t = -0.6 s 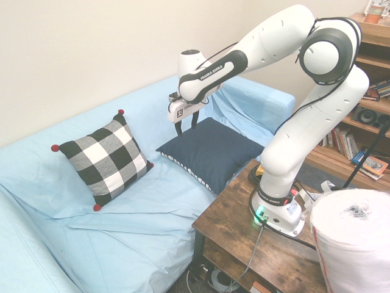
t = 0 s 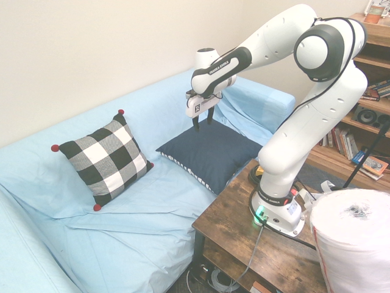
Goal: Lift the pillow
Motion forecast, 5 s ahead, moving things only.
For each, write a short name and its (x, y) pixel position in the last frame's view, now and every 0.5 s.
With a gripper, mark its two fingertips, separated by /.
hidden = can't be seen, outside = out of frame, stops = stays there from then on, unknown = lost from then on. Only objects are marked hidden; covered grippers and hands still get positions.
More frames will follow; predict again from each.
navy and white striped pillow: (210, 153) (210, 153) (210, 153) (210, 153) (210, 153) (210, 153) (210, 152) (205, 147) (197, 135) (182, 119) (174, 114)
robot gripper: (197, 131)/(209, 124) (219, 140)/(230, 133) (240, 149)/(250, 142) (250, 158)/(260, 151) (243, 164)/(253, 156) (241, 172)/(252, 164) (235, 171)/(247, 163) (223, 153)/(235, 146) (203, 129)/(216, 124) (174, 102)/(188, 98) (161, 89)/(175, 86)

